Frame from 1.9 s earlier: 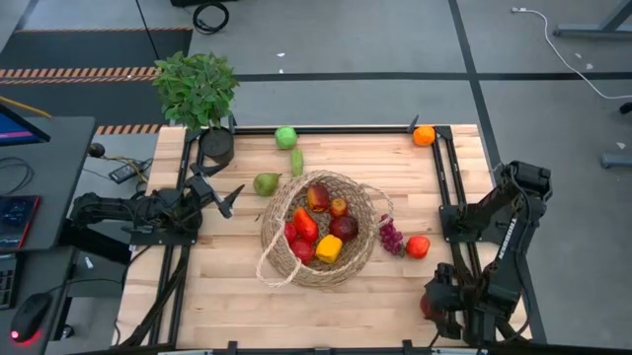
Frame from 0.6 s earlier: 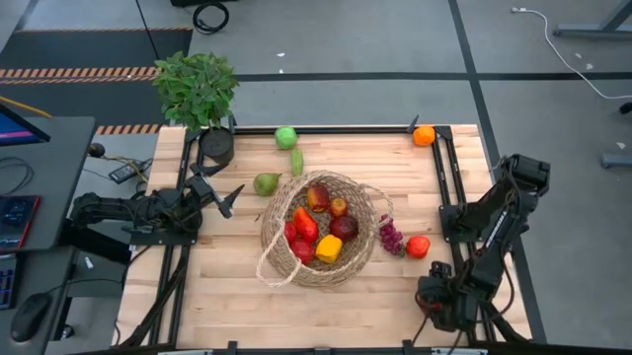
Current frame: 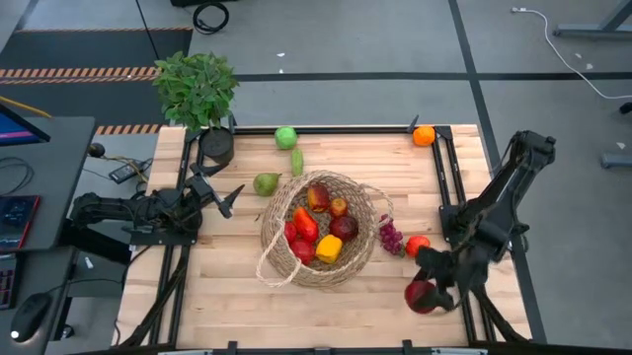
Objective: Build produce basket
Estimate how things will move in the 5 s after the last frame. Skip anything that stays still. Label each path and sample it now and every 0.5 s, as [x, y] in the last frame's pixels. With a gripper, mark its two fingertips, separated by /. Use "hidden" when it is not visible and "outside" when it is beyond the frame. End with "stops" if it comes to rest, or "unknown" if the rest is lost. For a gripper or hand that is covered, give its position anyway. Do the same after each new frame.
dark red pomegranate: [422, 297] [410, 255] [397, 185] [380, 131] [359, 134] [338, 161] [331, 164] [326, 177] [321, 193] [318, 206] [319, 209]
robot's right gripper: [414, 306]/[413, 285] [410, 255]/[397, 248] [397, 183]/[379, 182] [392, 116]/[374, 118] [338, 143]/[348, 122] [328, 178]/[335, 142] [320, 188]/[328, 151] [323, 193]/[333, 156] [311, 208]/[314, 175] [308, 221]/[311, 191] [311, 220]/[315, 194]

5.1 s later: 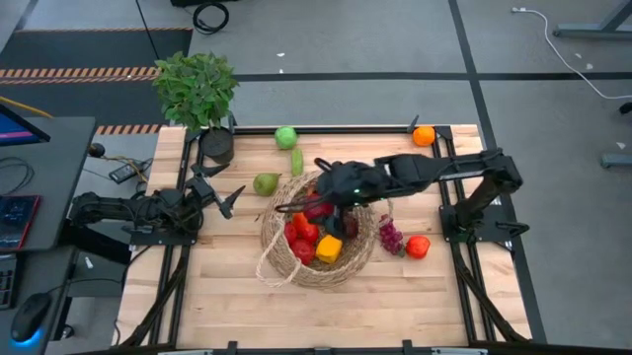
dark red pomegranate: [319, 209] [319, 221] [319, 225] [318, 229] [319, 229] [321, 224] [321, 225] stops
red-orange pepper: [305, 225] [303, 224] [303, 224] [302, 225] [302, 222] [300, 215] stops
robot's right gripper: [309, 221]/[313, 195] [311, 239]/[318, 215] [307, 231]/[320, 209] [310, 238]/[320, 217] [314, 241]/[322, 218] [312, 226]/[323, 204] [311, 211]/[319, 189] [346, 160]/[359, 142] [392, 178]/[409, 162] [412, 217]/[426, 200] [418, 251]/[427, 229]

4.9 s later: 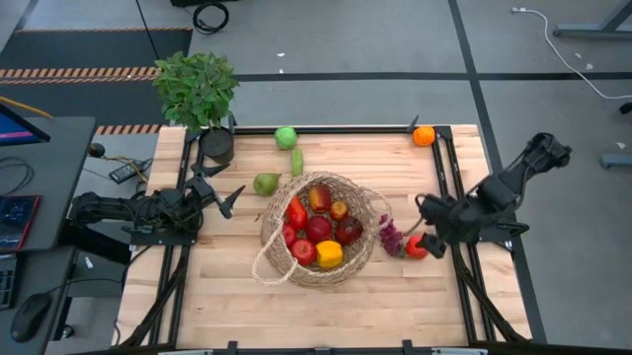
bright red apple: [418, 247] [418, 247] [418, 247] [418, 247] [418, 247] [418, 248] [414, 255] [398, 253] [381, 232] [379, 184] [360, 185]
robot's right gripper: [416, 245]/[426, 225] [420, 264]/[427, 239] [418, 260]/[428, 238] [408, 249]/[420, 230] [408, 254]/[420, 237] [409, 256]/[419, 240] [409, 265]/[418, 249] [391, 281]/[393, 261] [372, 245]/[364, 233] [383, 178]/[366, 175] [369, 172]/[363, 159]

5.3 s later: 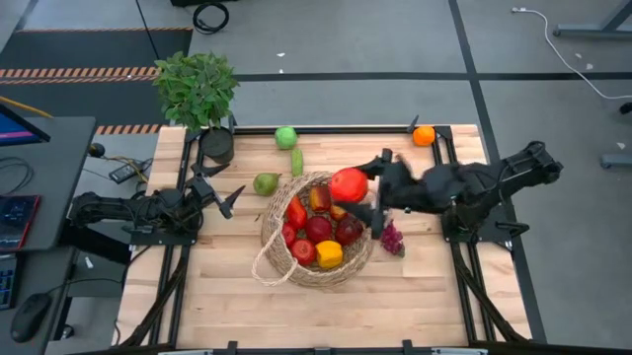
bright red apple: [349, 186] [318, 209] [315, 216] [327, 229] [330, 233] stops
robot's right gripper: [337, 199]/[343, 171] [312, 222]/[314, 191] [309, 229]/[312, 202] [334, 246]/[337, 222] [333, 252]/[336, 228] [331, 245]/[335, 219] [337, 203]/[344, 175] [373, 157]/[386, 136] [370, 136]/[389, 129] [388, 126]/[410, 125] [397, 122]/[419, 122]

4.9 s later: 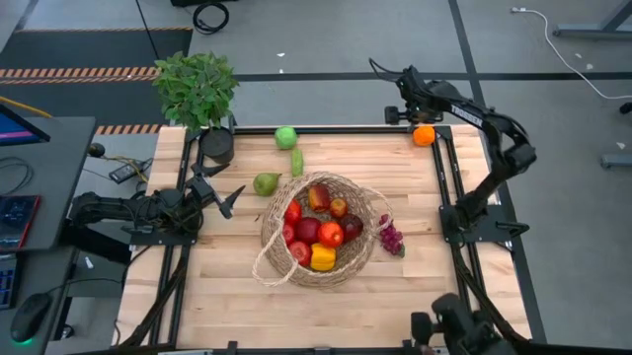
orange: [424, 135] [424, 135] [424, 135] [424, 135] [424, 135] [422, 135] [420, 137] [415, 154] [410, 176] [418, 183] [422, 177]
robot's right gripper: [394, 121]/[416, 121] [401, 119]/[423, 120] [406, 136]/[425, 124] [410, 140]/[423, 123] [417, 137]/[430, 121] [416, 139]/[429, 122] [410, 142]/[426, 129] [381, 153]/[398, 142] [368, 157]/[385, 146] [385, 177]/[405, 169] [401, 176]/[422, 171]

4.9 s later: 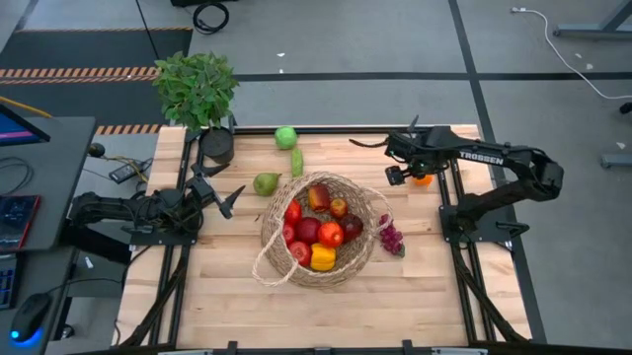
orange: [422, 177] hidden hidden hidden hidden [417, 163] [379, 149] [373, 127] [352, 127] [325, 156] [320, 170]
robot's right gripper: [399, 180]/[421, 174] [401, 171]/[423, 168] [405, 159]/[428, 161] [415, 160]/[436, 167] [413, 158]/[432, 166] [410, 158]/[427, 163] [374, 147]/[388, 151] [360, 120]/[356, 123] [369, 124]/[355, 122] [324, 161]/[322, 146] [324, 185]/[318, 161]

